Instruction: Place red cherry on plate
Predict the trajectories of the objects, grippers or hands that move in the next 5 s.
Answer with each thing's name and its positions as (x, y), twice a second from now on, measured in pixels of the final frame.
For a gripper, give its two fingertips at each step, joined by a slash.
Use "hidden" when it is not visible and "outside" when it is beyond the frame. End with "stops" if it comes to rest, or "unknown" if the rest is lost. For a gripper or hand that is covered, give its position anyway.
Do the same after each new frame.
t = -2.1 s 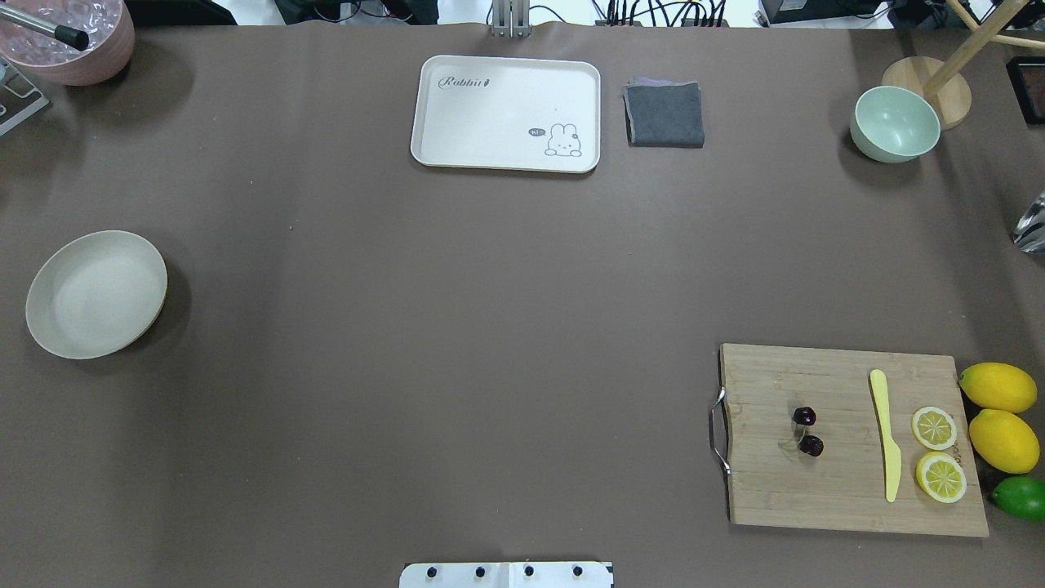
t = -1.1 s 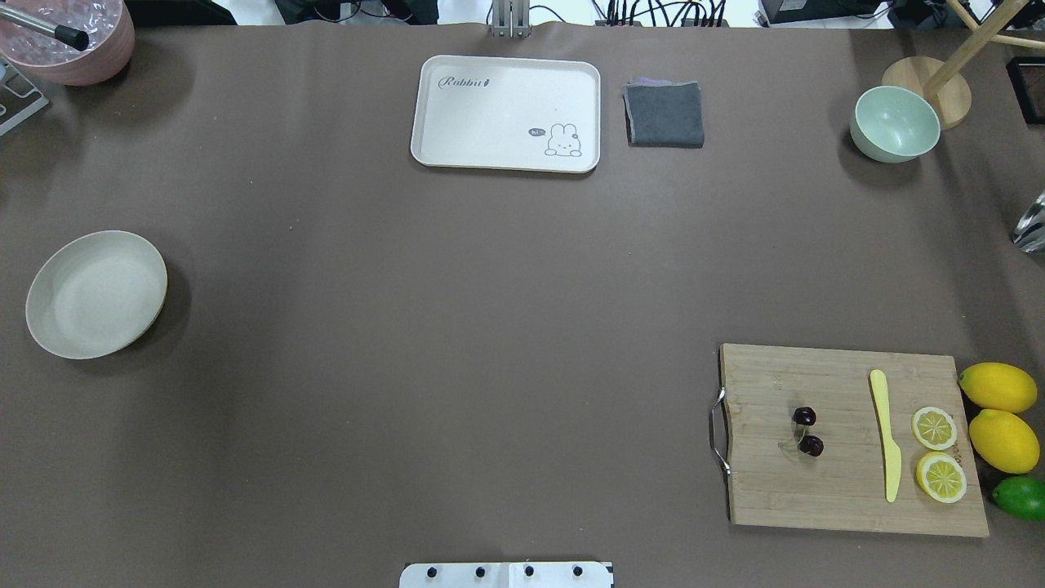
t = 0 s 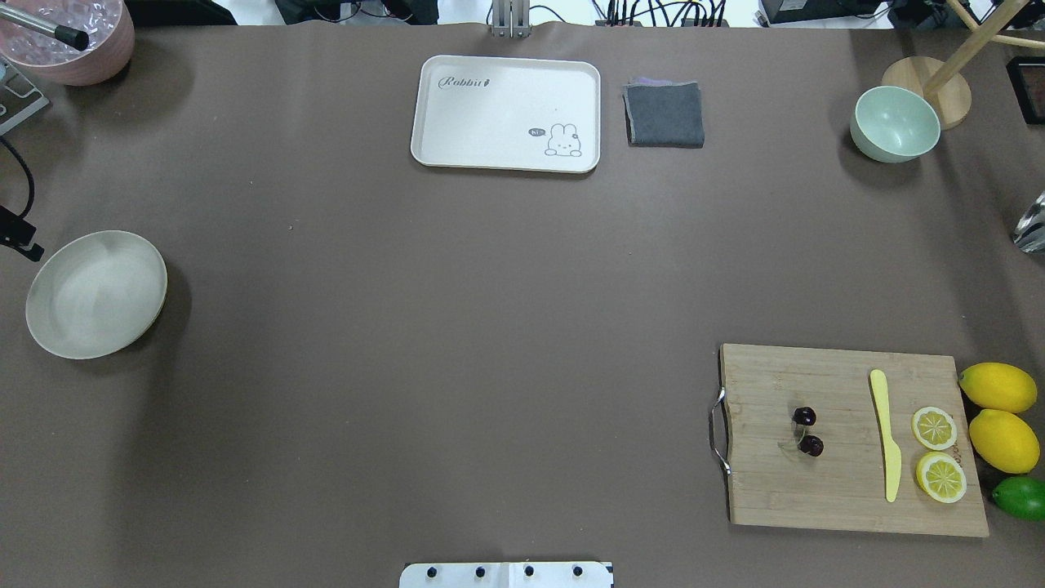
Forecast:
round cream plate: (96, 294) (96, 294) (96, 294) (97, 294) (99, 292) (129, 284) (167, 200) (302, 216) (416, 259) (501, 298) (517, 306)
robot's left gripper: outside/(38, 255) outside/(40, 278) outside/(45, 286) (14, 290)/(53, 290) (39, 292)/(45, 292) (63, 288)/(66, 287) (94, 208)/(96, 207) (226, 219)/(229, 217) (365, 293)/(367, 292) (443, 322)/(445, 321) (453, 334)/(466, 328)

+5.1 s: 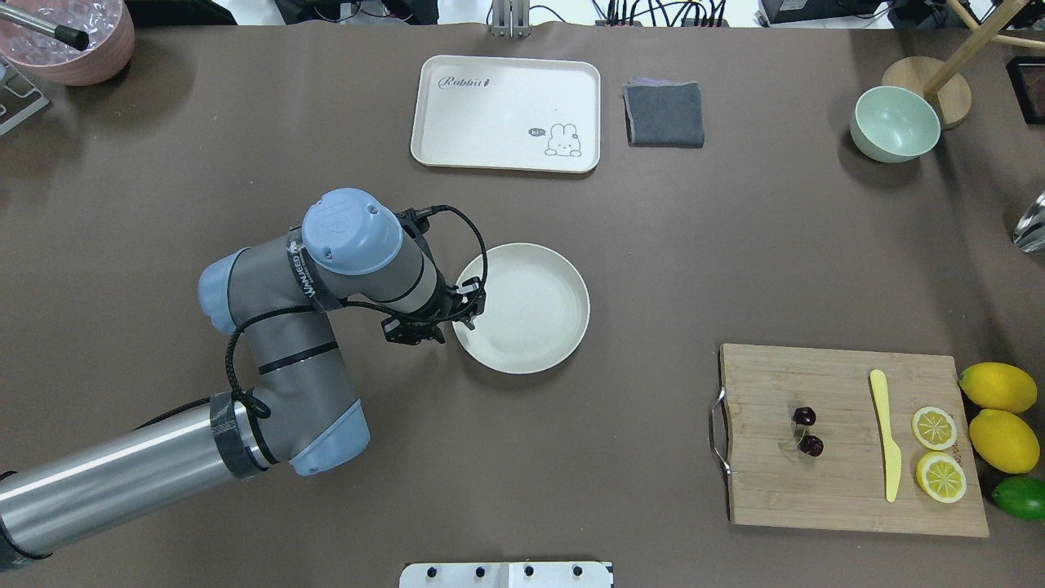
robot's left gripper: (445, 333)/(468, 323) (361, 290)/(417, 265) (201, 222)/(260, 208) (37, 190)/(99, 193) outside/(1, 218) outside outside outside stops
robot's right gripper: outside outside outside outside outside (1025, 232)/outside (908, 251)/(979, 261) (802, 323)/(874, 338) (766, 379)/(837, 391) (786, 403)/(854, 406) (784, 405)/(850, 407)

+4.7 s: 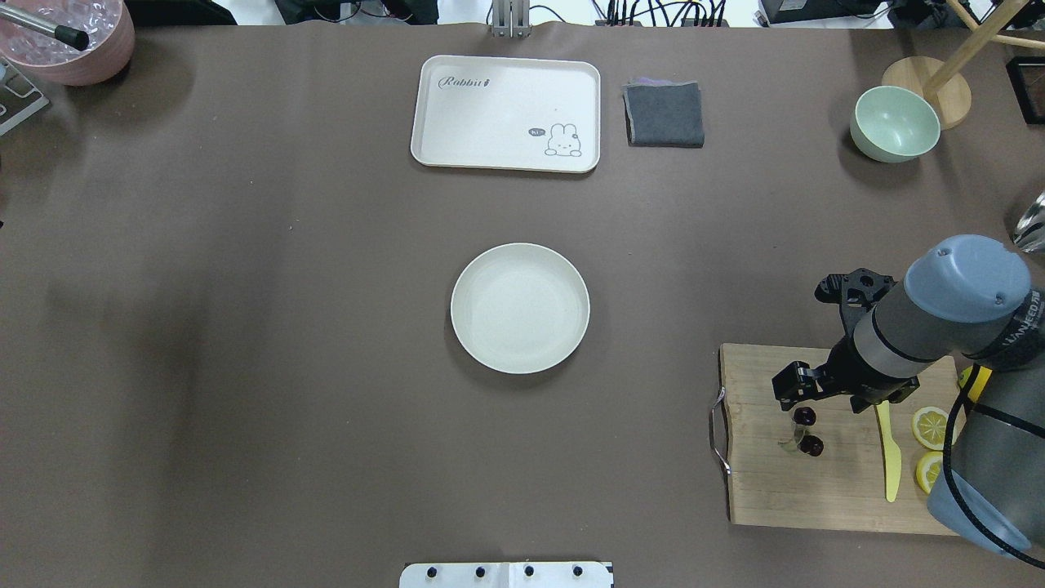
pair of dark red cherries: (807, 431) (807, 431) (807, 431) (807, 431) (803, 430) (767, 407) (716, 354) (617, 301) (544, 283) (525, 288) (522, 289)
robot's right gripper: (787, 404)/(854, 406) (783, 406)/(849, 408) (784, 410)/(846, 412) (788, 412)/(835, 413) (798, 413)/(815, 413) (763, 387)/(778, 389) (695, 320)/(711, 323) (608, 266)/(623, 271) (552, 258)/(566, 264) (525, 255)/(571, 277) (627, 231)/(690, 250)

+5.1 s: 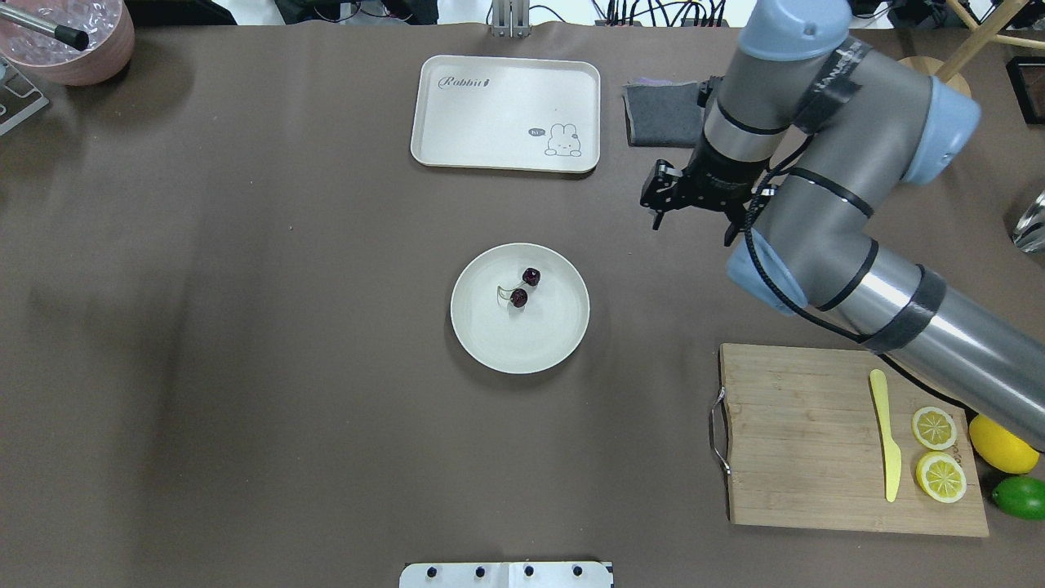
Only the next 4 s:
robot's right gripper: (659, 226)/(724, 241) (826, 224)/(894, 223) (1000, 229)/outside outside outside outside outside outside outside

